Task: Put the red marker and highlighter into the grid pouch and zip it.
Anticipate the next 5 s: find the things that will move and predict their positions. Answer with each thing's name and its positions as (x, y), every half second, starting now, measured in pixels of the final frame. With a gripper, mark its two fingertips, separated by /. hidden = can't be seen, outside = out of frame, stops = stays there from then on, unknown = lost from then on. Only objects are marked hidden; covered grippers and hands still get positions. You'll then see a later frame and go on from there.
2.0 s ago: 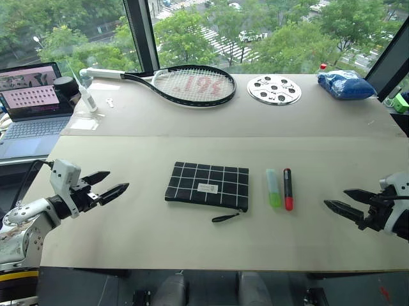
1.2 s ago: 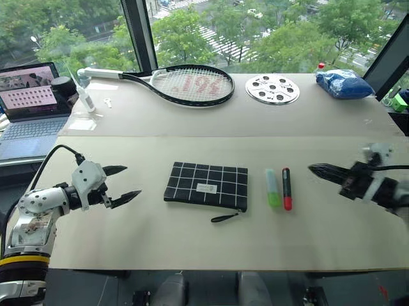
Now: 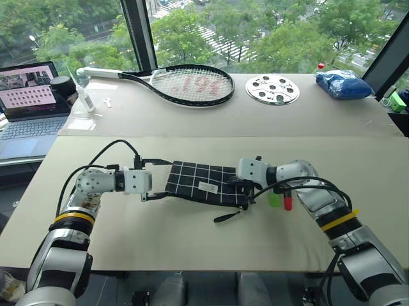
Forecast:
black grid pouch: (207, 185) (208, 184) (207, 183) (200, 174) (183, 152) (186, 154) (189, 155) (194, 156) (199, 158) stops
left gripper: (173, 164)/(173, 193) (180, 170)/(177, 194) (182, 182)/(181, 191) (179, 181)/(179, 185) (169, 166)/(171, 170) (172, 170)/(174, 173) (176, 171)/(178, 175) (177, 171)/(179, 174) stops
right gripper: (229, 180)/(227, 183) (229, 180)/(227, 183) (231, 170)/(227, 176) (237, 155)/(230, 165) (247, 152)/(235, 162) (231, 147)/(219, 155) (219, 152)/(213, 157) (208, 160)/(205, 163) (195, 169)/(193, 171) (219, 163)/(214, 168) (246, 154)/(238, 162)

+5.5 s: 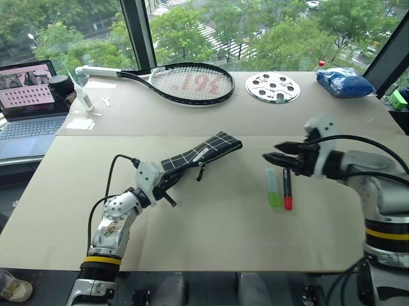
black grid pouch: (201, 156) (204, 156) (207, 156) (209, 157) (210, 158) (211, 159) (212, 159) (210, 158) (208, 157) (204, 164) (203, 162)
red and black marker: (288, 189) (289, 190) (292, 190) (294, 191) (279, 181) (265, 171) (254, 163) (244, 158) (234, 153) hidden hidden
left gripper: (181, 170)/(183, 173) (184, 171)/(186, 174) (186, 172)/(188, 175) (188, 172)/(190, 175) (188, 173)/(190, 176) (189, 173)/(191, 176) (189, 173)/(191, 177) (189, 173)/(191, 176) stops
right gripper: (274, 146)/(262, 156) (294, 159)/(280, 165) (297, 174)/(282, 178) (298, 187)/(283, 189) (281, 178)/(271, 180) (264, 168)/(259, 172) (250, 160)/(250, 164) (242, 155)/(242, 159) (234, 149)/(234, 154) (207, 167)/(208, 173) (220, 155)/(219, 167)

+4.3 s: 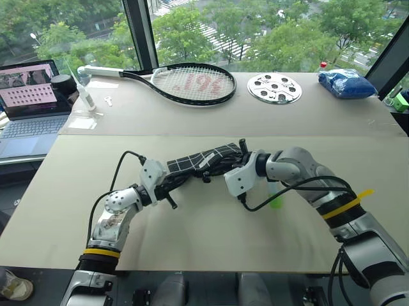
black grid pouch: (205, 163) (201, 165) (204, 156) (206, 157) (207, 159) (203, 158) (196, 157) (191, 156) (192, 157) (194, 163) (186, 159)
green highlighter: (275, 189) (272, 187) (272, 187) (274, 188) (276, 189) (276, 189) (273, 189) (247, 166) (240, 150) (231, 160) (217, 162)
left gripper: (187, 173)/(189, 177) (187, 173)/(189, 177) (186, 168)/(188, 171) (187, 169)/(189, 173) (188, 171)/(190, 174) (184, 170)/(186, 174) (177, 170)/(179, 173) (172, 170)/(173, 173) (172, 171)/(174, 174) (176, 174)/(178, 178) (178, 172)/(180, 175)
right gripper: (212, 166)/(212, 170) (199, 170)/(201, 176) (250, 133)/(245, 154) (264, 157)/(255, 171) (279, 180)/(265, 188) (279, 185)/(267, 190) (275, 183)/(266, 189) (245, 160)/(242, 171) (237, 143)/(235, 155) (224, 154)/(224, 166) (207, 156)/(208, 169)

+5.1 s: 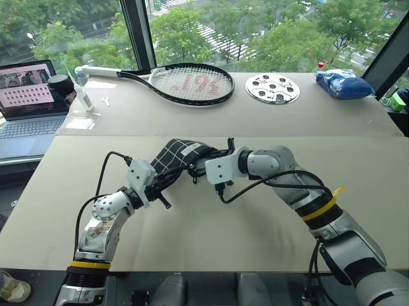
black grid pouch: (184, 158) (189, 154) (191, 156) (194, 140) (201, 140) (208, 148) (215, 156) (221, 159) (224, 160) (226, 162) (228, 163)
green highlighter: (213, 162) (227, 147) (219, 152) (211, 152) (213, 152) (216, 153) (219, 155) (222, 157) hidden hidden hidden
left gripper: (178, 171)/(180, 175) (179, 170)/(181, 173) (179, 169)/(181, 172) (184, 164)/(186, 167) (188, 162)/(190, 165) (190, 162)/(192, 165) (191, 162)/(193, 165) (198, 164)/(200, 167) (203, 169)/(205, 172) stops
right gripper: (204, 156)/(204, 169) (218, 141)/(218, 152) (211, 146)/(211, 157) (204, 146)/(204, 158) (219, 146)/(217, 161) (244, 149)/(239, 169) (269, 152)/(261, 177) (230, 175)/(218, 190) (210, 173)/(201, 181) (231, 174)/(223, 181) (261, 175)/(253, 182)

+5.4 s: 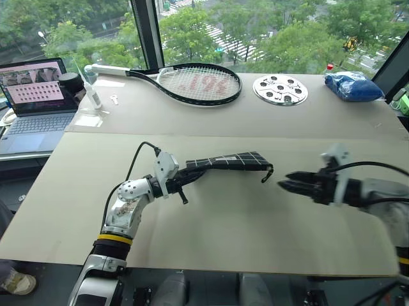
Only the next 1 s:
black grid pouch: (229, 164) (230, 167) (231, 173)
left gripper: (203, 170)/(204, 173) (189, 167)/(195, 176) (171, 164)/(184, 182)
right gripper: (285, 175)/(277, 183) (314, 175)/(304, 183) (321, 179)/(311, 187)

